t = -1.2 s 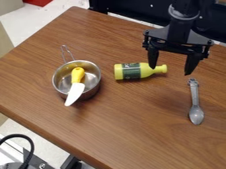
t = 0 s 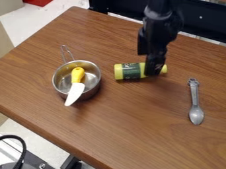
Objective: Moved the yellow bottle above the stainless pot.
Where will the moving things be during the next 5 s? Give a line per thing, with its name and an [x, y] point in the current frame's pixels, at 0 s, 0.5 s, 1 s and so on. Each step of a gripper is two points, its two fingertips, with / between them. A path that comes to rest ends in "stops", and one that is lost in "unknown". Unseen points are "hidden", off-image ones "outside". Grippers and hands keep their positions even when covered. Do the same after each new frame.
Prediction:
yellow bottle with green label: [138, 71] [138, 71] [138, 71] [138, 71] [139, 71] [138, 65] [133, 52] [124, 44] [118, 43] stops
black robot gripper: [145, 55]/[151, 76] [139, 56]/[142, 77] [135, 58]/[136, 78] [135, 63]/[135, 81] [136, 66]/[138, 80] [132, 63]/[141, 73] [124, 53]/[138, 61] [114, 46]/[129, 52] [108, 43]/[123, 50] [105, 43]/[122, 50] [103, 44]/[123, 51]

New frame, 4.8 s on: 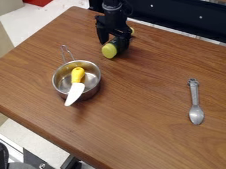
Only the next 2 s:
black robot gripper: [103, 44]/[123, 52] [103, 44]/[123, 51] [105, 43]/[125, 52] [109, 43]/[129, 53] [114, 43]/[133, 55]

